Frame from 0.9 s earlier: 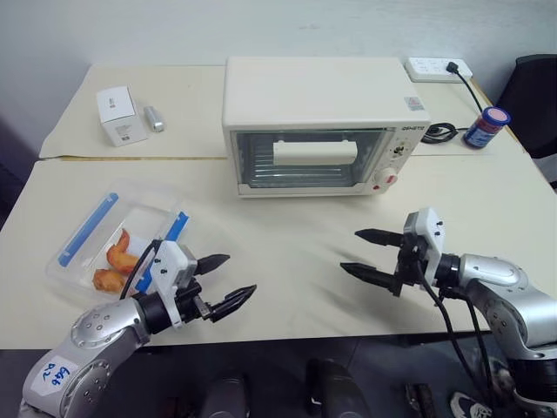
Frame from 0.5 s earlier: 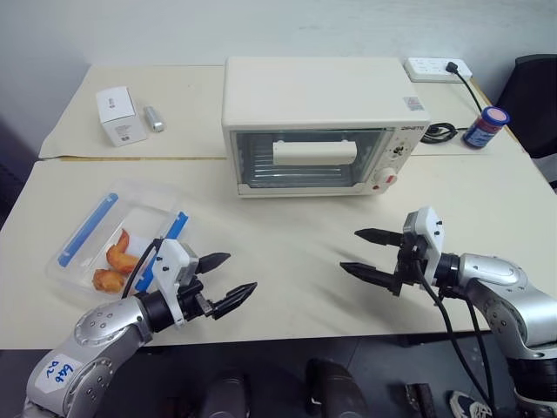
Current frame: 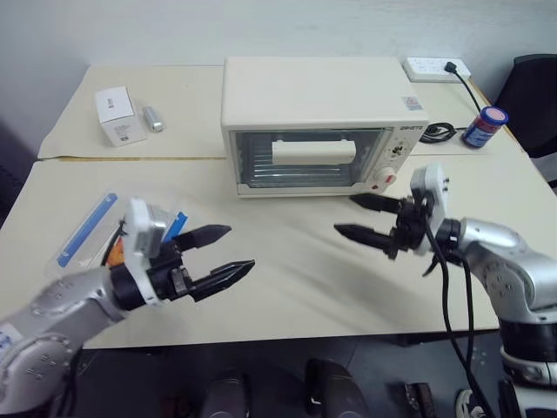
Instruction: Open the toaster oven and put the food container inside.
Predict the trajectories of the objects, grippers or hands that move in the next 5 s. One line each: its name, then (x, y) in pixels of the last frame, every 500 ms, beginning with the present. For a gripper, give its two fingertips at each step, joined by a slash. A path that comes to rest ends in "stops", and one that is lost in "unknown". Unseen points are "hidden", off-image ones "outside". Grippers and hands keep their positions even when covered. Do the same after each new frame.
glass toaster oven door with white handle: (309, 159) (309, 159) (312, 186) (311, 209) (309, 231) stops
clear food container with blue clips and chicken wings: (122, 242) (122, 242) (122, 242) (125, 241) (128, 240) (129, 241) (131, 242) (127, 243) (121, 245) (159, 233) (249, 230)
left gripper: (231, 228)/(255, 261) (213, 165)/(232, 211) (240, 135)/(238, 142) (254, 194)/(253, 198) (265, 246)/(265, 249) (194, 249)/(193, 254) (123, 252)/(120, 258) (88, 261)/(87, 272) (99, 277)/(100, 285) (121, 251)/(119, 256) (195, 219)/(192, 225)
right gripper: (349, 198)/(333, 226) (343, 156)/(326, 181) (340, 198)/(325, 228) (375, 213)/(364, 248) (402, 219)/(395, 259) (371, 208)/(371, 249) (339, 198)/(348, 239) (324, 192)/(335, 233) (338, 191)/(346, 232) (356, 201)/(361, 240) (381, 214)/(382, 250)

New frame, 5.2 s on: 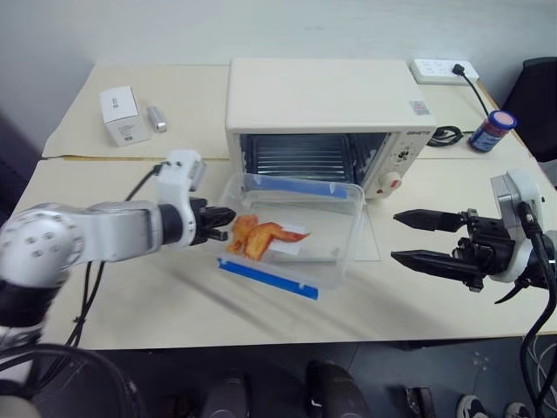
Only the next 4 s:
glass toaster oven door with white handle: (309, 231) (309, 231) (309, 231) (309, 231) (309, 231) (309, 231) (308, 203) (307, 175) (306, 158)
clear food container with blue clips and chicken wings: (291, 233) (300, 226) (300, 226) (299, 222) (296, 195) (298, 154) stops
left gripper: (235, 212)/(232, 217) (264, 198)/(262, 202) (230, 158)/(229, 162) (236, 261)/(235, 265) (265, 237)/(264, 239) (266, 173)/(265, 177) (243, 175)/(245, 195) (219, 177)/(224, 212) (198, 177)/(206, 221)
right gripper: (393, 217)/(391, 253) (404, 223)/(396, 260) (405, 220)/(399, 253) (357, 289)/(357, 292) (323, 238)/(322, 242) (313, 179)/(312, 182) (348, 180)/(345, 185) (382, 181)/(378, 187) (416, 179)/(409, 189)

